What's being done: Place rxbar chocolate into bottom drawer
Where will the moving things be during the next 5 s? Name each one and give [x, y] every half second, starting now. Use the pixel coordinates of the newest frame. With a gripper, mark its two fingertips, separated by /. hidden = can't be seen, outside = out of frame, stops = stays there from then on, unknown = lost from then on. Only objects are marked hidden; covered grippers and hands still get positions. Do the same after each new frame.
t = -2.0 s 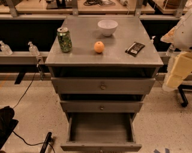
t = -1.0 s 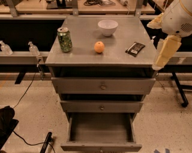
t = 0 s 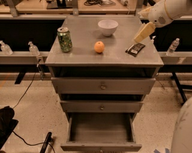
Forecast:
black rxbar chocolate bar: [135, 49] [135, 49] [135, 49] [135, 49] [135, 49] [136, 47] [141, 45] [158, 44] [164, 46] [160, 57] [152, 78]
robot gripper with yellow fingers: [134, 42]/[138, 13] [134, 44]/[146, 23] [133, 50]/[145, 33] [130, 53]/[141, 37] [128, 53]/[137, 39] [130, 50]/[137, 39] [135, 48]/[142, 37] [152, 49]/[154, 33] [158, 54]/[159, 34] [153, 65]/[156, 45] [145, 85]/[150, 65]

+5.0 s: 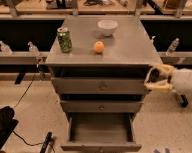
black rxbar chocolate bar: [152, 78] [146, 92] [143, 105] [139, 119] [131, 126] [128, 129] [125, 133] [123, 132] [119, 131] [119, 129] [118, 128]
robot gripper with yellow fingers: [145, 85]/[150, 65] [139, 98]/[142, 80] [137, 111]/[140, 94] [135, 125]/[136, 109] [127, 132]/[128, 118] [123, 135]/[124, 121] [120, 138]/[121, 125] [118, 137]/[119, 124] [115, 136]/[116, 123] [114, 134]/[116, 121] [113, 131]/[116, 120]

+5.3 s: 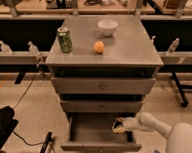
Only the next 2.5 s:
black rxbar chocolate bar: [117, 126] [116, 128] [115, 128] [115, 129] [114, 130] [113, 131]
robot gripper with yellow fingers: [113, 130]/[116, 119] [111, 131]/[115, 121] [111, 132]/[115, 121] [111, 132]/[115, 122] [110, 133]/[114, 122] [109, 134]/[113, 122]

